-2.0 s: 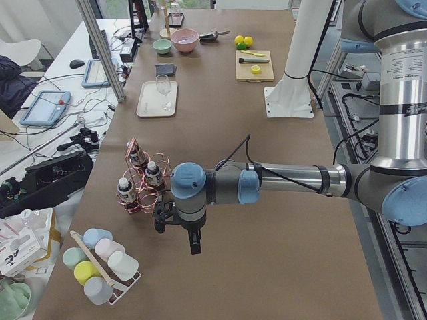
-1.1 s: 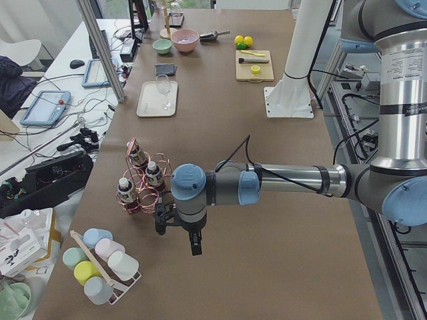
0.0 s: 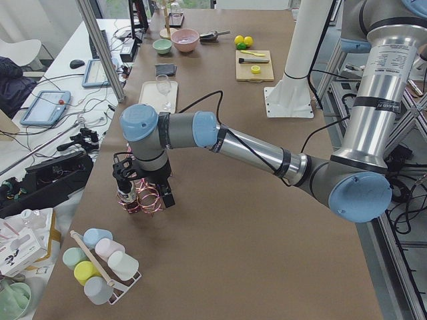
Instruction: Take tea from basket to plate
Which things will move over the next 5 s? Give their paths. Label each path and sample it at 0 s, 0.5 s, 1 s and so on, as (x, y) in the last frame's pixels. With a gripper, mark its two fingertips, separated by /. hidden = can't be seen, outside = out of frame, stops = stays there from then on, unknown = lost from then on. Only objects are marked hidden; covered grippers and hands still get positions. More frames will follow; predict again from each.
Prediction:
copper wire basket: (145, 183) (145, 183) (145, 183) (145, 183) (145, 183) (145, 183) (145, 183) (145, 183) (144, 182) (143, 178) (142, 174)
tea bottle: hidden hidden hidden (138, 159) (138, 159) (138, 159) (138, 159) (138, 159) (138, 157) (138, 153) (138, 148)
tea bottle: (128, 195) (128, 195) (128, 195) (128, 195) (128, 195) (128, 195) (128, 195) (128, 195) (127, 193) (126, 189) (125, 184)
tea bottle: hidden hidden hidden (155, 179) (155, 179) (155, 179) (155, 179) (155, 179) (155, 177) (155, 173) (155, 168)
robot's left gripper: (169, 205)/(160, 183) (154, 184)/(142, 163) (138, 172)/(122, 155) (140, 161)/(119, 151) (136, 151)/(115, 144) (140, 153)/(120, 148) (139, 155)/(121, 151) (134, 155)/(126, 152) (131, 153)/(126, 152) (129, 147)/(124, 145) (143, 122)/(137, 120)

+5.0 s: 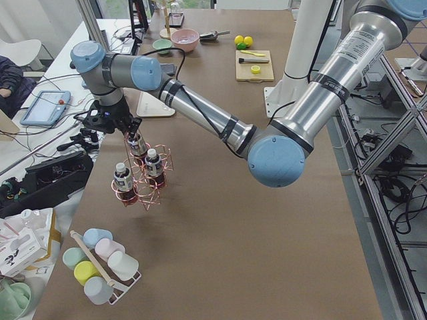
copper wire basket: (142, 174) (159, 153) (176, 131) (193, 110) (194, 105) (199, 101) (204, 96) (208, 92) (210, 89) (215, 88) (221, 89)
tea bottle: (137, 148) (156, 128) (175, 107) (194, 87) (200, 84) (201, 82) (202, 79) (202, 76) (200, 72) (203, 70) (208, 70)
tea bottle: (125, 184) (142, 160) (158, 137) (175, 114) (175, 105) (183, 101) (190, 96) (196, 93) (201, 92) (206, 92) (213, 93)
tea bottle: (155, 169) (171, 148) (188, 128) (203, 108) (203, 105) (208, 98) (214, 92) (217, 87) (219, 83) (223, 81) (228, 81)
robot's left gripper: (142, 122)/(137, 121) (163, 95)/(157, 93) (180, 75)/(175, 72) (189, 66)/(185, 63) (190, 65)/(187, 61) (198, 60)/(195, 56) (203, 53)/(199, 50) (208, 48)/(204, 46) (210, 47)/(205, 46) (215, 48)/(211, 47) (222, 50)/(218, 50)

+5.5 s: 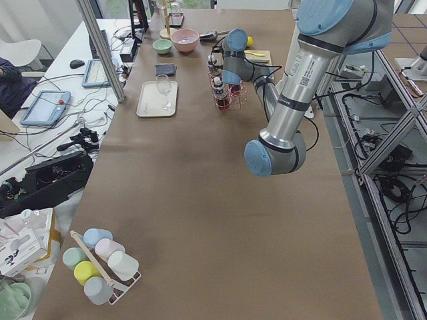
robot's right gripper: (215, 5)/outside (217, 5)/outside (217, 5)/outside (217, 5)/outside (216, 4)/outside (215, 3)/outside (214, 4)/outside (213, 6)/(211, 1) (207, 17)/(208, 12) (209, 32)/(213, 27) (207, 50)/(212, 43)

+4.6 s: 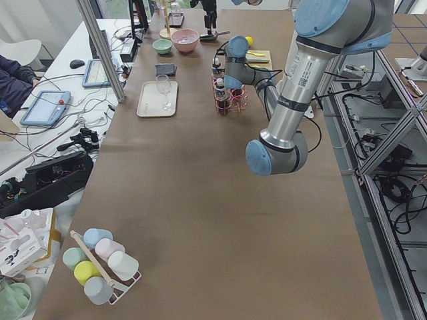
tea bottle: (218, 75) (218, 75) (218, 75) (219, 75) (219, 75) (219, 75) (220, 72) (220, 68) (220, 64) (207, 54) (192, 49)
robot's right gripper: (209, 35)/(213, 29) (206, 53)/(211, 45) (207, 63)/(212, 55) (211, 67)/(215, 59) (213, 68)/(216, 61) (215, 67)/(216, 63) (217, 63)/(218, 59) (220, 56)/(222, 53) (212, 42)/(213, 39) (201, 33)/(203, 30) (182, 33)/(183, 30)

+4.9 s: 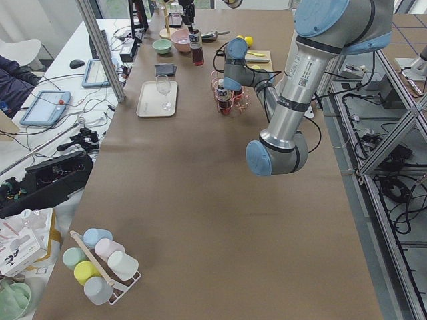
copper wire basket: (230, 94) (230, 94) (230, 94) (229, 93) (225, 90) (219, 92) (208, 100) (198, 108) (194, 112) (191, 117) (182, 126)
tea bottle: (196, 47) (183, 54) (169, 61) (160, 67) (160, 73) (161, 76) stops
tea bottle: (223, 97) (223, 97) (223, 97) (222, 96) (218, 93) (211, 95) (199, 102) (187, 110) (182, 113) (177, 117) (168, 126)
tea bottle: (237, 83) (237, 82) (237, 82) (236, 81) (233, 80) (227, 82) (218, 90) (208, 98) (206, 102) (203, 108) (194, 117)
robot's left gripper: (230, 54)/(226, 54) (230, 54)/(226, 54) (230, 54)/(226, 54) (230, 54)/(226, 54) (228, 53)/(224, 53) (223, 50)/(218, 50) (214, 52)/(210, 51) (200, 63)/(195, 62) (192, 72)/(187, 70) (192, 74)/(188, 71) (182, 82)/(178, 79)
robot's right gripper: (189, 32)/(190, 29) (167, 42)/(169, 39) (156, 50)/(158, 48) (153, 56)/(154, 53) (154, 62)/(156, 59) (154, 64)/(155, 61) (155, 66)/(156, 62) (154, 65)/(157, 57) (168, 53)/(171, 45) (190, 32)/(190, 25) (198, 15)/(198, 9)

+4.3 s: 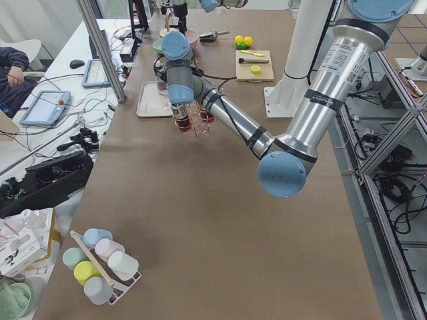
copper wire basket: (194, 114) (185, 123) (177, 132) (168, 140) (160, 152) (152, 164) (146, 173) (144, 178) (137, 176) (131, 174) (127, 172)
tea bottle: (181, 113) (171, 122) (162, 131) (152, 140) (142, 153) (131, 166) (124, 178) (122, 185) (115, 183) (107, 181) (104, 181)
tea bottle: (206, 105) (197, 113) (189, 122) (181, 131) (172, 144) (162, 156) (155, 167) (152, 171) (145, 169) (138, 168) (135, 166)
robot's left gripper: (193, 73)/(188, 70) (187, 78)/(183, 75) (172, 92)/(168, 88) (162, 100)/(157, 97) (150, 109)/(145, 106) (136, 126)/(131, 122) (130, 142)/(125, 139) (125, 142)/(120, 139) (120, 139)/(115, 137) (114, 138)/(109, 135) (110, 136)/(104, 132)
robot's right gripper: (183, 39)/(184, 32) (196, 21)/(195, 15) (204, 10)/(203, 4) (207, 5)/outside (214, 2)/outside (216, 2)/outside (218, 4)/outside (218, 4)/outside (217, 4)/outside stops

